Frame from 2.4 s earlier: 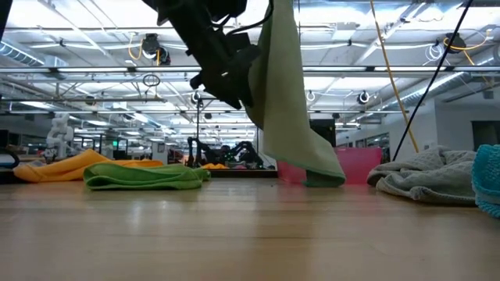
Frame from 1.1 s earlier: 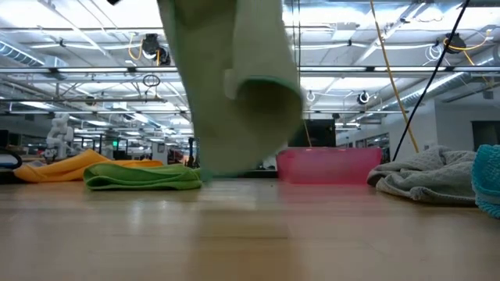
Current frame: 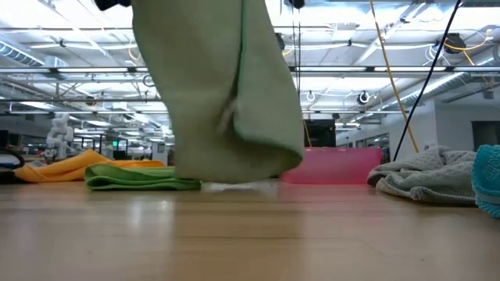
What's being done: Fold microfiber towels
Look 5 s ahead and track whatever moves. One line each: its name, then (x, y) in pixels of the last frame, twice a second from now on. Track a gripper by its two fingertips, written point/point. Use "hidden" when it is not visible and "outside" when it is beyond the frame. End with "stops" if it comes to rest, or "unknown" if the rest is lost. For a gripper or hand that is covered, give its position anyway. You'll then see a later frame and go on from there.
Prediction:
pale green towel with teal trim: (220, 86) (212, 93) (204, 100) (195, 108) (184, 128) (179, 140) (186, 139) (193, 138) (202, 169) stops
robot's left gripper: (129, 6)/(129, 6) outside outside (158, 51)/(158, 51) (148, 67)/(148, 67) (144, 59)/(144, 59) (163, 45)/(163, 45) (186, 56)/(187, 55) (186, 66)/(195, 61) (178, 94)/(194, 77) (167, 157)/(197, 145)
robot's right gripper: outside outside outside (237, 13)/(237, 13) (241, 39)/(247, 47) (225, 37)/(242, 62) (209, 52)/(229, 85) (210, 66)/(229, 92) (225, 41)/(239, 69) (279, 19)/(287, 44) (302, 9)/(301, 37)

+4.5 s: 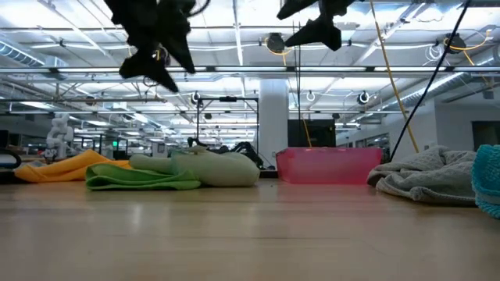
pale green towel with teal trim: (202, 169) (202, 169) (203, 159) (223, 127) (232, 112) (233, 104) (235, 102) (251, 80) (284, 48) (293, 43) (320, 62)
robot's left gripper: (178, 94)/(194, 77) (167, 157)/(197, 145) (197, 146)/(200, 144) (221, 45)/(221, 44) (222, 4)/(222, 2) outside outside (199, 26)/outside (236, 28)/(237, 3) (255, 40)/(261, 17) (245, 54)/(255, 38)
robot's right gripper: (279, 19)/(287, 44) (302, 9)/(301, 37) (304, 5)/(304, 34) outside/(262, 19) outside/(222, 37) outside outside outside outside outside outside

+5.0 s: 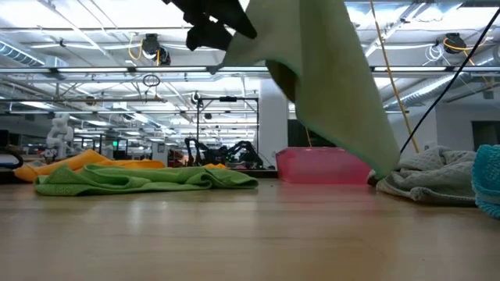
pale green towel with teal trim: (320, 62) (309, 62) (271, 62) (204, 123) (206, 131) (221, 137) (237, 142) (254, 147) (260, 152) stops
robot's left gripper: (245, 54)/(255, 38) (235, 57)/(236, 56) outside (132, 50)/(132, 50) (130, 58)/(130, 57) (128, 62)/(128, 61) (142, 139)/(141, 137) (122, 187)/(119, 188) (143, 171)/(146, 172) (185, 137)/(186, 135) (209, 170)/(206, 171)
robot's right gripper: outside outside outside (264, 6)/(264, 6) (263, 55)/(263, 55) outside (267, 15)/(267, 15) (270, 18)/(270, 18) stops

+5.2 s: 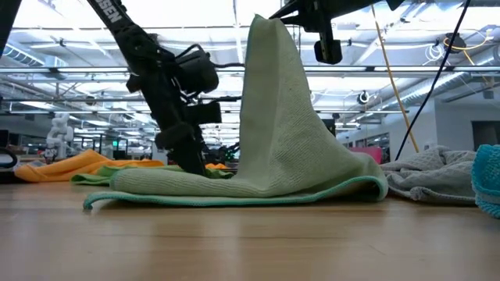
pale green towel with teal trim: (262, 155) (258, 158) (238, 161) (225, 167) (218, 173) (215, 173) (203, 173) (192, 175) (184, 176) stops
robot's left gripper: (205, 181)/(203, 183) (188, 186)/(188, 186) (170, 104)/(170, 104) (159, 109)/(159, 109) (159, 111)/(160, 111) (160, 110)/(160, 110) (164, 108)/(165, 108) (166, 107)/(166, 107) (164, 108)/(164, 108) (160, 110)/(160, 110) (160, 110)/(160, 110)
robot's right gripper: (269, 22)/(269, 22) (270, 32)/(270, 32) (273, 72)/(273, 73) (279, 74)/(284, 85) (289, 142)/(293, 145) (246, 187)/(246, 188) (261, 145)/(261, 145) (339, 202)/(339, 202) (304, 141)/(304, 141) (356, 146)/(366, 154) (359, 171)/(369, 184)

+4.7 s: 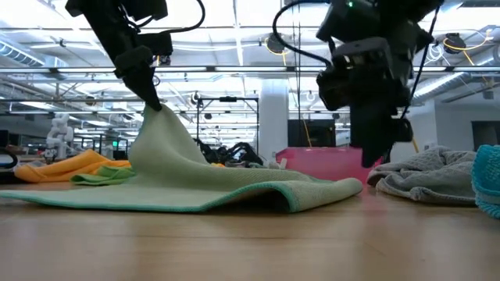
pale green towel with teal trim: (184, 176) (184, 176) (212, 172) (217, 162) (209, 170) (206, 169) (205, 169) (205, 169) (203, 170) (200, 172) (202, 165)
robot's left gripper: (159, 111)/(160, 111) (160, 110)/(160, 110) (160, 110)/(160, 110) (160, 110)/(160, 110) (156, 104)/(156, 104) (147, 97)/(146, 96) (141, 94)/(141, 93) (140, 94)/(140, 94) (139, 94)/(138, 94) (120, 97)/(120, 96) (105, 95)/(104, 94)
robot's right gripper: (355, 150)/(367, 166) (347, 184)/(358, 195) (372, 132)/(373, 134) (296, 59)/(309, 78) (265, 85)/(277, 106) (288, 144)/(313, 165) (284, 167)/(306, 183) (278, 171)/(298, 186) (280, 183)/(291, 190) (281, 182)/(281, 182) (308, 124)/(308, 124)

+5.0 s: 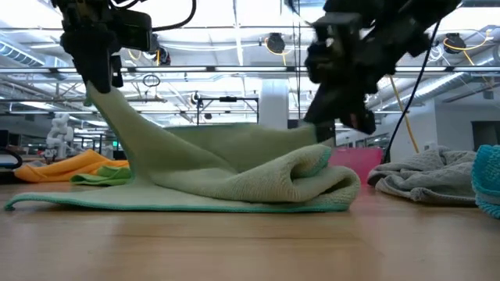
robot's left gripper: (105, 95)/(104, 94) (106, 96)/(105, 95) (110, 99)/(109, 98) (110, 99)/(110, 99) (111, 100)/(111, 99) (113, 101)/(113, 100) stops
robot's right gripper: (308, 124)/(308, 124) (313, 148)/(316, 161) (313, 158)/(304, 164) (304, 190)/(296, 190) (299, 189)/(299, 189) (320, 180)/(313, 177) (319, 185)/(306, 176) (313, 183)/(302, 175) (309, 191)/(296, 181) (298, 178)/(296, 177) (295, 164)/(288, 158)

